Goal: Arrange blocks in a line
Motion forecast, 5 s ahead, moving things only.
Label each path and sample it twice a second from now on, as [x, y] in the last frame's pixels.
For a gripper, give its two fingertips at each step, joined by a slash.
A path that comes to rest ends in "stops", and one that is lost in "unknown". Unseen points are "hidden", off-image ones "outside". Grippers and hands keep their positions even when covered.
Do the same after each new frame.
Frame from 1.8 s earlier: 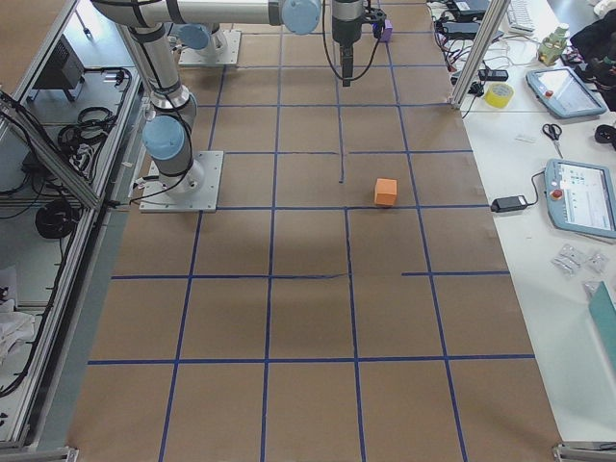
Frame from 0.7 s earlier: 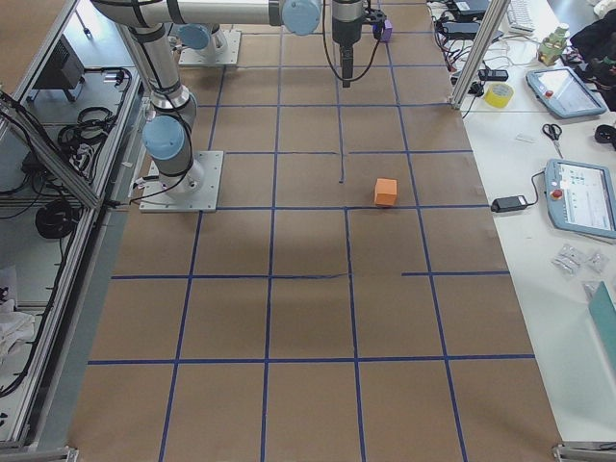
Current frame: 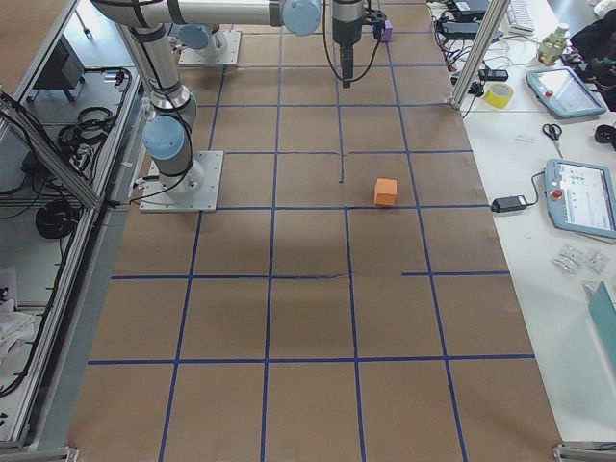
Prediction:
orange block: [386, 192] [386, 192] [386, 192] [386, 192] [386, 192] [386, 192] [386, 192] [384, 168] [381, 134] [377, 100] [374, 88]
robot's right gripper: [345, 69]/[347, 88] [372, 98]/[372, 117] [400, 149]/[399, 170] [399, 170]/[398, 191] [395, 176]/[395, 196] [390, 181]/[391, 200] [388, 188]/[388, 201] [390, 164]/[392, 176] [380, 113]/[384, 124] [374, 87]/[378, 97] [377, 84]/[379, 95]

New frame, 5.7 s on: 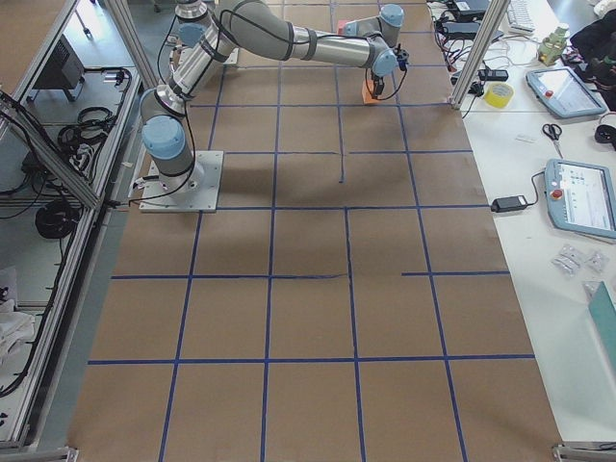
orange block: [372, 92] [371, 93] [371, 93] [371, 93] [371, 93] [371, 93] [371, 93] [371, 93] [371, 93] [373, 87] [375, 62]
robot's left gripper: outside outside outside outside [349, 4]/[353, 16] [368, 40]/[372, 53] [378, 69]/[383, 82] [375, 82]/[381, 95] [372, 86]/[378, 98] [371, 88]/[375, 95] [380, 59]/[383, 67]
robot's right gripper: [373, 89]/[374, 98] [372, 91]/[373, 100] [372, 87]/[374, 101] [376, 73]/[379, 88] [372, 63]/[371, 80] [354, 52]/[351, 70] [351, 34]/[348, 54] [351, 32]/[347, 52] [347, 39]/[343, 59] [346, 42]/[343, 62] [349, 50]/[345, 69]

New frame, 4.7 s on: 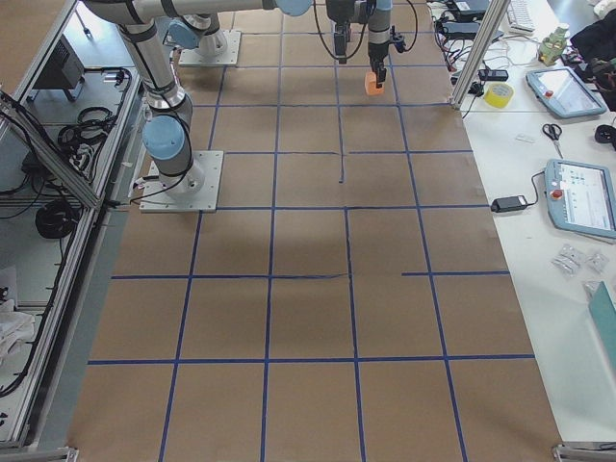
orange block: [374, 83] [376, 48] [377, 17] [367, 19] [364, 23] [362, 26] [361, 28] stops
robot's left gripper: [375, 80]/[379, 88] [381, 43]/[384, 51] [378, 18]/[381, 25] [369, 18]/[371, 25] [366, 20]/[368, 27] [364, 24]/[366, 31] [363, 26]/[365, 33] [361, 28]/[363, 35] [361, 27]/[363, 36] [363, 20]/[365, 29] [363, 5]/[364, 15]

